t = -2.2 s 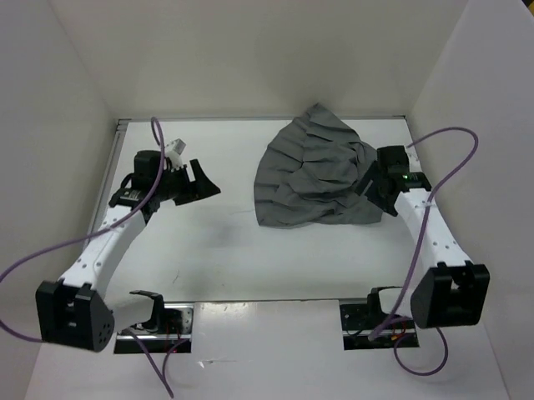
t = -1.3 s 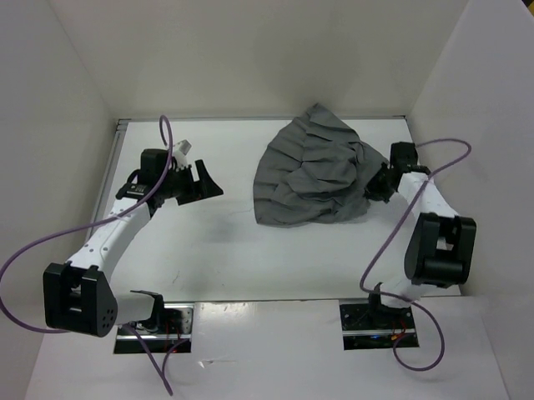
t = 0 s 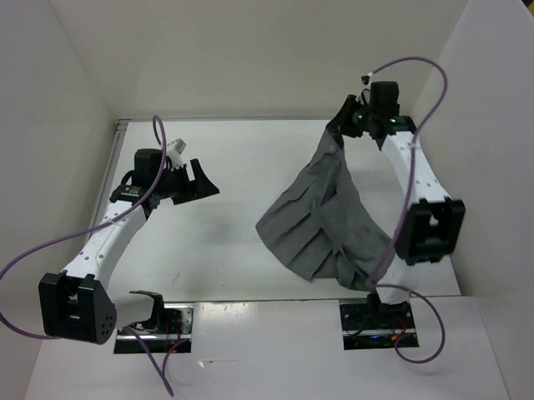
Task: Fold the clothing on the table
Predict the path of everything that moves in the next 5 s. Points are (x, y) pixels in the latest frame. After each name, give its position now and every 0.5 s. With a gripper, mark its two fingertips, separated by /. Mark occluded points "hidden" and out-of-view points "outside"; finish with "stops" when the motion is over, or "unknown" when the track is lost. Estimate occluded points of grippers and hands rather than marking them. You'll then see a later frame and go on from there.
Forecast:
grey pleated skirt: (325, 223) (326, 213) (326, 212) (317, 215) (293, 222) (268, 229) (282, 224) (290, 222) (290, 222) (289, 222) (284, 220)
robot's left gripper: (200, 195)/(218, 190) (224, 176)/(240, 172) (247, 181)/(262, 179) (245, 189)/(259, 186) (242, 189)/(257, 186) (208, 168)/(223, 163) (205, 175)/(219, 169) (219, 173)/(233, 169) (236, 166)/(252, 169) (245, 173)/(254, 177) (251, 170)/(251, 170)
robot's right gripper: (328, 126)/(331, 127) (329, 124)/(349, 130) (318, 181)/(336, 182) (319, 180)/(330, 179) (312, 179)/(312, 179) (277, 169)/(277, 169) (320, 142)/(325, 145) (293, 144)/(302, 147) (299, 187)/(308, 190) stops

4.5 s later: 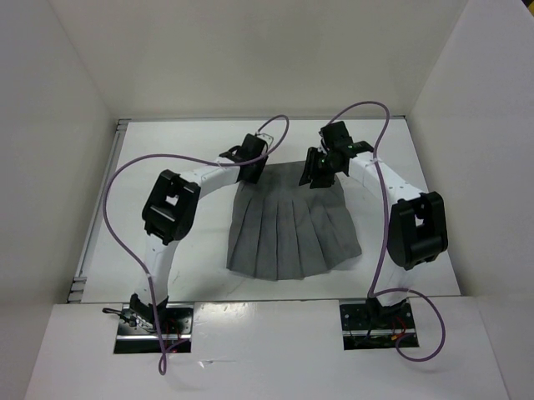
grey pleated skirt: (290, 222) (284, 220) (279, 219) (273, 218) (263, 214) (247, 228) (238, 232) stops
robot's left gripper: (245, 173)/(254, 177) (251, 170)/(251, 170) (270, 169)/(270, 169) (219, 169)/(219, 169) (215, 160)/(215, 160) (216, 163)/(216, 163) stops
robot's right gripper: (301, 184)/(310, 186) (301, 184)/(310, 186) (310, 184)/(320, 187) (314, 179)/(322, 182) (312, 202)/(318, 204) (300, 227)/(301, 228) (314, 194)/(322, 196) (303, 182)/(309, 184) (301, 189)/(307, 191) (309, 186)/(316, 188) (306, 199)/(313, 202)

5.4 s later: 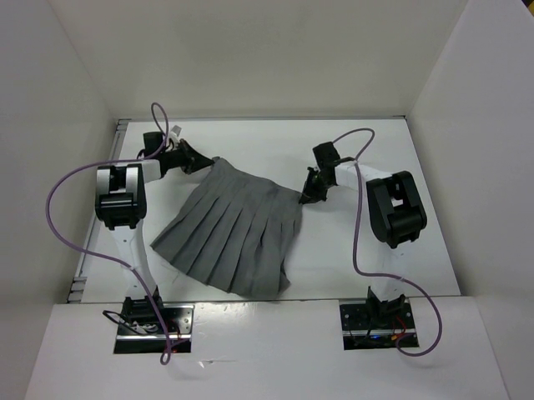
grey pleated skirt: (235, 231) (244, 230) (245, 232) (246, 233) (247, 234) (248, 233) (251, 239) (263, 173) (265, 126) (272, 193) (269, 215)
robot's left gripper: (213, 162)/(213, 162) (208, 167)/(208, 167) (197, 168)/(203, 157) (217, 174)/(228, 172) (229, 173)/(229, 173) (232, 172)/(232, 172) (227, 182)/(227, 182) (216, 138)/(216, 138) (203, 69)/(203, 69) (206, 164)/(206, 164) (207, 143)/(207, 143)
robot's right gripper: (302, 202)/(302, 202) (311, 196)/(313, 197) (318, 169)/(327, 173) (319, 179)/(329, 183) (322, 182)/(332, 187) (314, 205)/(323, 209) (311, 204)/(311, 204) (320, 141)/(320, 141) (336, 90)/(336, 90) (340, 171)/(340, 171) (323, 149)/(323, 149)

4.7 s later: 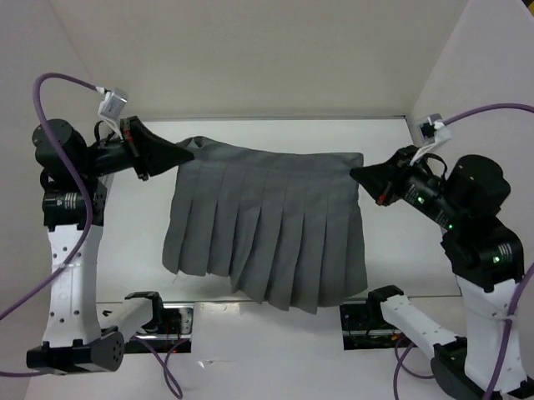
grey pleated skirt: (268, 222) (269, 209) (270, 203) (265, 222) (266, 243) (265, 245) (263, 242) (267, 231) (273, 219) (275, 215) (274, 215)
robot's left gripper: (194, 150)/(194, 150) (218, 160)/(218, 160) (219, 146)/(219, 146) (216, 182)/(216, 182) (197, 211)/(212, 203) (204, 201)/(204, 201) (202, 205)/(202, 205) (201, 213)/(212, 206) (218, 215)/(223, 211) (214, 215)/(224, 208) (223, 212)/(223, 212)
robot's right gripper: (352, 167)/(352, 167) (315, 165)/(315, 165) (317, 156)/(317, 156) (319, 197)/(319, 197) (314, 251)/(324, 252) (295, 235)/(299, 236) (297, 245)/(300, 246) (310, 198)/(312, 199) stops

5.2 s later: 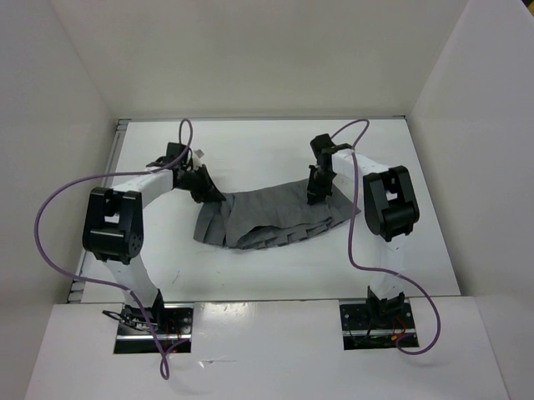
grey pleated skirt: (274, 215) (271, 211) (270, 210) (274, 211) (279, 212) (285, 212) (289, 209) (283, 208) stops
robot's left gripper: (224, 199)/(224, 199) (214, 187)/(214, 187) (206, 182)/(215, 167) (186, 183)/(202, 174) (205, 207)/(218, 196) (228, 219)/(231, 217) (230, 208)/(230, 208) (223, 207)/(228, 201) (223, 206)/(230, 199) (230, 209)/(234, 205) (237, 209)/(237, 209)
robot's right gripper: (309, 203)/(311, 204) (309, 204)/(311, 204) (307, 203)/(311, 203) (297, 191)/(302, 192) (297, 192)/(302, 193) (293, 202)/(298, 203) (283, 210)/(291, 211) (256, 200)/(262, 202) (239, 214)/(241, 214) (232, 222)/(232, 222) (233, 221)/(233, 221)

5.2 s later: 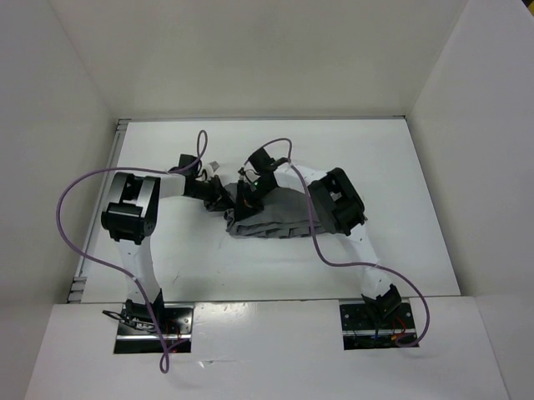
grey pleated skirt: (284, 210) (280, 207) (274, 206) (267, 204) (264, 205) (265, 207) (268, 209) stops
robot's left gripper: (238, 209)/(238, 209) (230, 196)/(230, 196) (229, 189)/(229, 189) (233, 172)/(233, 172) (256, 170)/(256, 170) (271, 185)/(271, 185) (277, 197)/(277, 197) (274, 193)/(274, 193) (281, 193)/(281, 193) (292, 202)/(292, 202) (298, 193)/(310, 182)
robot's right gripper: (232, 220)/(234, 221) (261, 179)/(268, 180) (278, 190)/(285, 192) (271, 194)/(273, 194) (247, 195)/(248, 196) (247, 194)/(248, 195) (258, 187)/(261, 189) (286, 177)/(290, 179) (304, 209)/(308, 211) (300, 206)/(303, 208) (303, 204)/(306, 205)

